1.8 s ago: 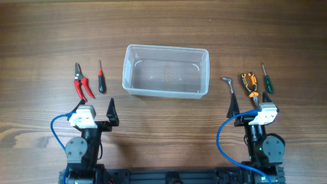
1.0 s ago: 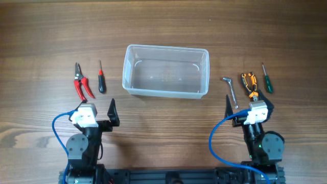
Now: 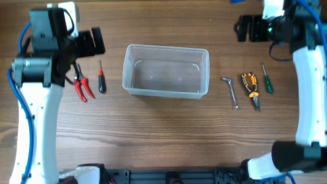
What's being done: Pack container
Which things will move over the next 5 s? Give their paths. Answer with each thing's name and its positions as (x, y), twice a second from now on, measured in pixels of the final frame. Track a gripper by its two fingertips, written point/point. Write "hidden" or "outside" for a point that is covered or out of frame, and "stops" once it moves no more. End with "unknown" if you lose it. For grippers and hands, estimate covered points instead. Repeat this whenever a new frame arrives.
orange and black pliers: (252, 90) (252, 90) (252, 90) (252, 90) (252, 90) (252, 90) (252, 90) (254, 83) (256, 76) (261, 53) (215, 54)
robot's left gripper: (69, 37)/(101, 34) (74, 37)/(105, 35) (81, 53)/(109, 50) (80, 54)/(108, 52) stops
robot's right gripper: (237, 27)/(266, 26) (252, 30)/(281, 31) (246, 49)/(271, 50) (246, 70)/(264, 70) (255, 62)/(276, 62) (241, 82)/(262, 80) (243, 82)/(256, 79) (238, 88)/(247, 86) (243, 86)/(245, 85) (256, 46)/(258, 45) (171, 44)/(173, 42)

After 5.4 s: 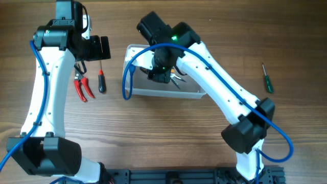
orange and black pliers: (165, 72) (171, 77) (177, 83) stops
silver L-shaped socket wrench: hidden hidden hidden (231, 91) (231, 91) (231, 91) (231, 91) (231, 91) (231, 92) (234, 71) (239, 40)
robot's left gripper: (78, 54)/(106, 52) (78, 54)/(106, 52) (78, 54)/(106, 52) (78, 54)/(106, 52) (49, 56)/(77, 47) outside/(16, 66) stops
robot's right gripper: (152, 76)/(153, 73) (166, 78)/(166, 76) (169, 91)/(171, 80) (159, 54)/(168, 42) (258, 43)/(276, 43) (248, 78)/(257, 79) (226, 90)/(232, 90) (226, 90)/(233, 88) (227, 92)/(232, 90) (231, 83)/(232, 83) (198, 33)/(198, 33)

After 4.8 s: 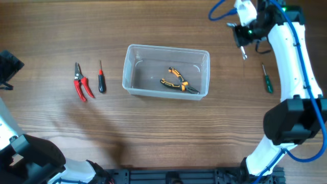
silver L-shaped socket wrench: (239, 40) hidden (183, 81) (181, 80) (177, 80) stops
green screwdriver: (267, 80) (267, 80) (267, 80) (267, 80) (267, 80) (267, 80) (267, 80) (267, 80) (266, 80) (268, 68) hidden
robot's right gripper: (234, 36)/(234, 36) (160, 55)/(160, 55) (170, 81)/(170, 81) (179, 80)/(182, 72) (176, 57)/(187, 43) (250, 55)/(263, 55) (267, 81)/(272, 81) (267, 80)/(275, 80) (264, 84)/(268, 84) (267, 66)/(270, 66) (199, 31)/(201, 30)

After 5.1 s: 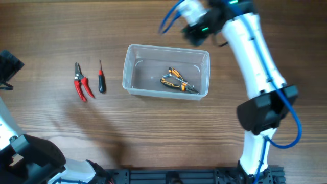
red-handled snips: (82, 83) (82, 83) (82, 83) (82, 83) (82, 83) (82, 83) (82, 83) (82, 83) (78, 83) (78, 83) (70, 75)
robot's left gripper: outside/(16, 66) outside/(15, 66) outside/(15, 66) outside/(16, 66) outside/(15, 66) outside/(13, 52) (33, 68)/(49, 47) (72, 77)/(85, 70) (79, 86)/(86, 82) (80, 86)/(89, 81) (80, 88)/(90, 82)
robot's right gripper: (184, 38)/(185, 36) (168, 75)/(169, 73) (167, 80)/(172, 69) (221, 34)/(247, 30) (269, 37)/(296, 43) (270, 32)/(297, 37) (271, 29)/(298, 34) stops

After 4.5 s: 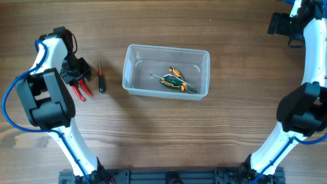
red-handled snips: (78, 83) (70, 75) (61, 66) (82, 44) (136, 31) (171, 61) (169, 72) stops
robot's left gripper: (80, 86)/(89, 81) (81, 88)/(90, 82) (85, 87)/(85, 86) (64, 29)/(65, 28) (153, 33)/(153, 33) (166, 67)/(166, 67) (166, 72)/(167, 76) (135, 28)/(138, 29) (91, 41)/(94, 41) (101, 73)/(105, 72) (96, 72)/(102, 71)

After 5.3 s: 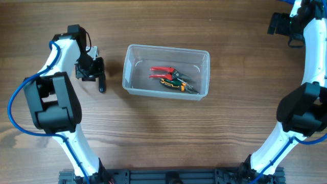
black and red screwdriver: (102, 79) (101, 79) (100, 45) (130, 39) (176, 67) (175, 80) (177, 88) stops
robot's left gripper: (97, 79)/(105, 78) (101, 83)/(103, 83) (97, 67)/(98, 66) (146, 47)/(147, 48) (174, 69)/(174, 70) (169, 75)/(170, 79) (165, 62)/(172, 81) (59, 7)/outside (57, 13)/(86, 2) outside (25, 98)/(68, 92)

